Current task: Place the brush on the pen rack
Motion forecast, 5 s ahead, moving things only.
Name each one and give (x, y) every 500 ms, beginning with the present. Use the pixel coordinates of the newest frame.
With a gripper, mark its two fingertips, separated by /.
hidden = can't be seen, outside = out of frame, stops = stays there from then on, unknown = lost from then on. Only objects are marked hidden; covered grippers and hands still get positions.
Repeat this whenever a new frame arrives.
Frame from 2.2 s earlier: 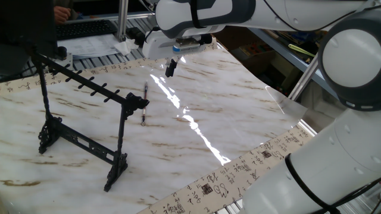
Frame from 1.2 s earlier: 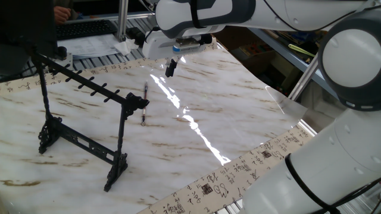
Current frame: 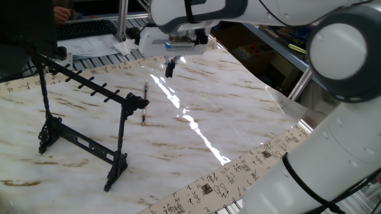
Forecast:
gripper: (168, 77)/(168, 77) (162, 72)/(162, 72) (157, 69)/(157, 69) (156, 67)/(156, 67) (155, 67)/(155, 67) (155, 67)/(155, 67) (155, 68)/(155, 68) (155, 69)/(155, 69) (153, 73)/(153, 73) (149, 80)/(149, 80) (147, 85)/(147, 85)

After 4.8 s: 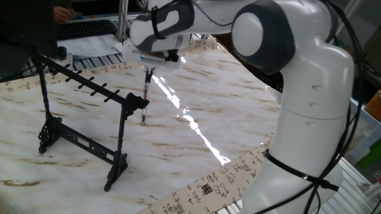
gripper: (148, 82)/(148, 82) (145, 89)/(145, 89) (144, 92)/(144, 92) (145, 95)/(145, 95) (144, 96)/(144, 96) stops

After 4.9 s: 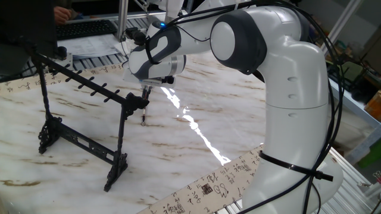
gripper: (144, 99)/(144, 99) (144, 99)/(144, 99) (144, 99)/(144, 99) (154, 102)/(134, 99) stops

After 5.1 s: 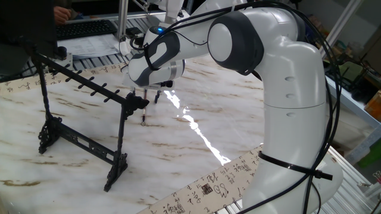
calligraphy brush: (145, 103) (145, 103) (145, 103) (145, 103) (146, 102) (146, 98) (145, 95) (139, 96) (134, 95) (129, 92) (123, 86)
gripper: (154, 103)/(134, 101) (154, 103)/(134, 101) (154, 103)/(134, 101) (154, 103)/(134, 101) (145, 102)/(144, 102) (146, 97)/(146, 97) (146, 94)/(145, 94) (140, 95)/(140, 94) (134, 95)/(133, 95) (130, 92)/(130, 92) (126, 87)/(125, 87)

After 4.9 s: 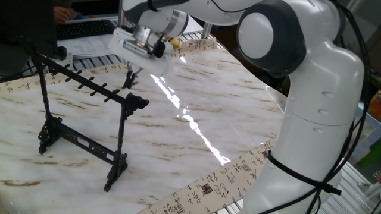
calligraphy brush: (124, 87) (120, 83) (120, 83) (120, 83) (121, 83) (122, 82) (120, 82) (116, 82) (108, 81) (105, 81) (105, 78)
gripper: (128, 89)/(127, 89) (124, 85)/(123, 84) (123, 84)/(123, 84) (123, 84)/(123, 84) (125, 84)/(124, 84) (125, 84)/(124, 84) (124, 84)/(124, 84) (116, 84)/(115, 84) (106, 84)/(105, 83) stops

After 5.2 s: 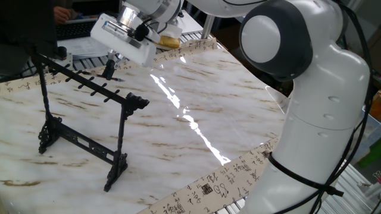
calligraphy brush: (105, 77) (106, 75) (107, 72) (108, 67) (110, 63) (112, 62) (111, 66) (110, 70) (110, 71) (109, 71) (107, 73)
gripper: (106, 80)/(106, 80) (106, 78)/(106, 78) (106, 76)/(106, 76) (109, 68)/(109, 67) (115, 62)/(114, 62) (116, 61)/(115, 61) (114, 66)/(114, 66) (114, 68)/(113, 68) (113, 69)/(113, 68) (112, 71)/(111, 70) (109, 73)/(109, 73)

